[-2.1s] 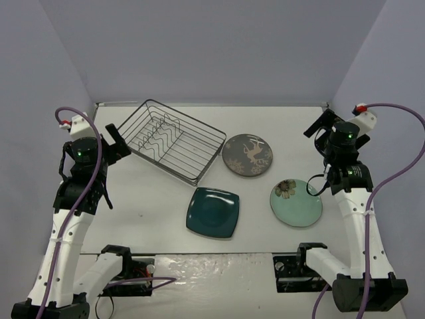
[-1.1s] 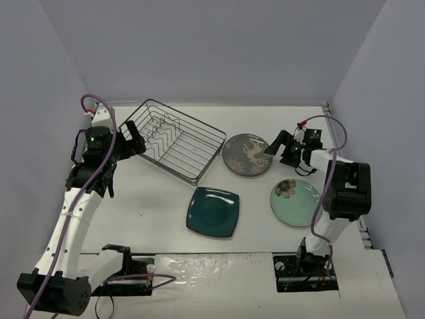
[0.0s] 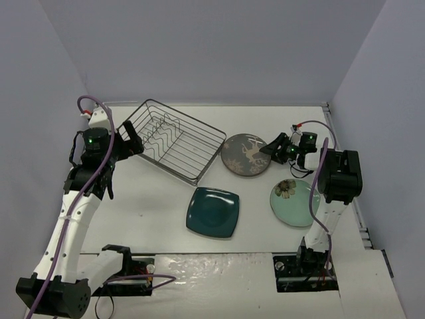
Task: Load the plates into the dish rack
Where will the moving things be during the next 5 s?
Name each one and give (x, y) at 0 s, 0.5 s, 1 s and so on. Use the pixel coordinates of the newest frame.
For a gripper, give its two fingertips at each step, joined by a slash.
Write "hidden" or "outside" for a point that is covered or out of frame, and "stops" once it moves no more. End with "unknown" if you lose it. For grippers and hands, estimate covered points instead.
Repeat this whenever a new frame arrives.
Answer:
grey round plate with deer pattern: (246, 155) (255, 146) (268, 133) (252, 109) (209, 102) (180, 103) (172, 102) (170, 106) (169, 111) stops
robot's right gripper: (260, 151)/(265, 156) (265, 157)/(265, 158) (289, 138)/(290, 139) (265, 97)/(267, 97) (206, 75)/(208, 74) (179, 93)/(181, 92) (174, 86)/(175, 85) (171, 92)/(172, 90) (170, 99)/(171, 97) (172, 99)/(173, 98) (170, 97)/(175, 91)

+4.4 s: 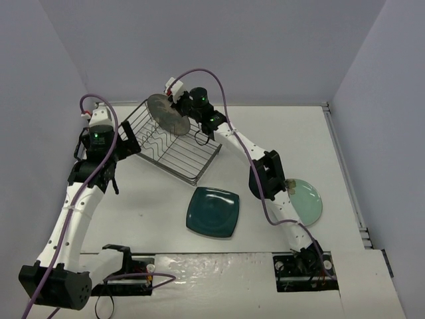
dark teal square plate: (213, 212) (213, 212) (213, 212) (213, 212) (213, 212) (213, 212) (213, 211) (214, 210) (217, 213) (245, 197) (242, 149)
robot's left gripper: (108, 150)/(134, 141) (108, 150)/(134, 142) (109, 150)/(135, 141) (131, 153)/(155, 148) (164, 204)/(185, 203) (180, 214)/(197, 214) (190, 212)/(206, 212) (191, 211)/(207, 210) (193, 210)/(209, 210) (185, 198)/(203, 201) (145, 176)/(168, 169)
robot's right gripper: (171, 101)/(172, 99) (171, 97)/(173, 95) (169, 93)/(187, 76) (244, 89)/(270, 90) (251, 157)/(273, 163) (237, 199)/(255, 204) (222, 199)/(235, 203) (226, 197)/(231, 199) (233, 201)/(234, 201) (262, 188)/(264, 188) (266, 147)/(268, 146)

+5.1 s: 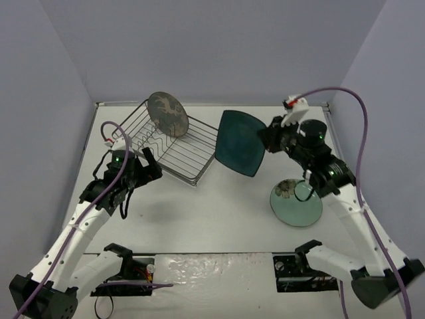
dark teal square plate: (241, 143) (191, 119) (177, 110) (171, 114) (163, 104) (158, 103) (155, 110) (153, 114) (154, 117) (155, 119) (158, 127)
robot's left gripper: (137, 177)/(160, 168) (130, 179)/(153, 169) (124, 179)/(147, 168) (124, 179)/(147, 168) (123, 181)/(147, 169) (122, 182)/(145, 170) (103, 192)/(124, 174) (101, 192)/(122, 173) (103, 190)/(124, 173) stops
robot's right gripper: (258, 131)/(260, 131) (196, 102)/(197, 100) (175, 95)/(176, 93) (167, 101)/(168, 100) (160, 91)/(161, 89) (157, 88)/(159, 87) (158, 96)/(159, 95) (158, 102)/(159, 100) (159, 106)/(161, 105) (163, 111)/(164, 110) (168, 123)/(171, 121)

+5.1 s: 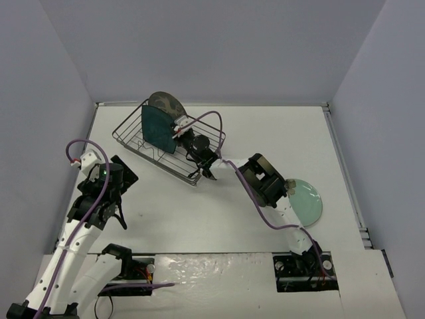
light green round plate with flower: (296, 203) (296, 203) (296, 203) (296, 203) (296, 203) (296, 202) (295, 202) (292, 198) (284, 195) (275, 192) (272, 190)
robot's left gripper: (106, 190)/(127, 173) (107, 190)/(129, 173) (110, 187)/(132, 171) (123, 173)/(145, 160) (166, 170)/(190, 168) (226, 170)/(246, 180) (239, 184)/(256, 194) (241, 183)/(259, 192) (241, 181)/(259, 191) (242, 187)/(259, 196) (245, 185)/(262, 194)
robot's right gripper: (169, 126)/(173, 124) (165, 133)/(183, 120) (169, 103)/(193, 91) (263, 97)/(290, 105) (327, 160)/(344, 182) (323, 190)/(333, 214) (310, 193)/(319, 215) (307, 186)/(316, 206) (291, 186)/(302, 201) (287, 190)/(296, 202) (288, 193)/(293, 200)

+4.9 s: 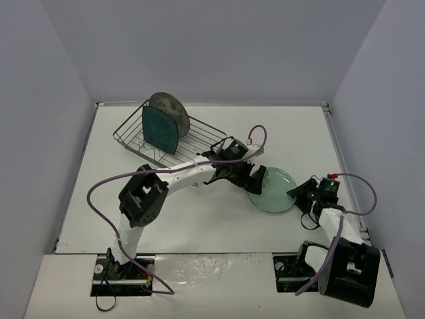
light green round plate with flower: (272, 190) (268, 187) (274, 179) (281, 158) (262, 113) (172, 118) (160, 125) (148, 134) (143, 139) stops
robot's left gripper: (244, 185)/(261, 194) (244, 184)/(261, 193) (243, 181)/(260, 191) (217, 151)/(238, 160) (131, 149)/(156, 142) (92, 168)/(112, 150) (92, 169)/(110, 150) stops
robot's right gripper: (288, 193)/(293, 200) (288, 195)/(289, 197) (293, 184)/(294, 185) (305, 160)/(306, 161) (274, 110)/(276, 110) (186, 98)/(187, 98) (161, 108)/(163, 106) (147, 116)/(148, 115) (142, 121)/(143, 119) (141, 127)/(142, 126) (138, 137)/(148, 121)

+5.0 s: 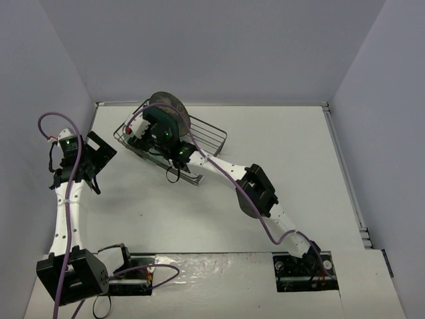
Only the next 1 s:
robot's right gripper: (138, 136)/(147, 122) (135, 129)/(152, 109) (253, 90)/(281, 92)

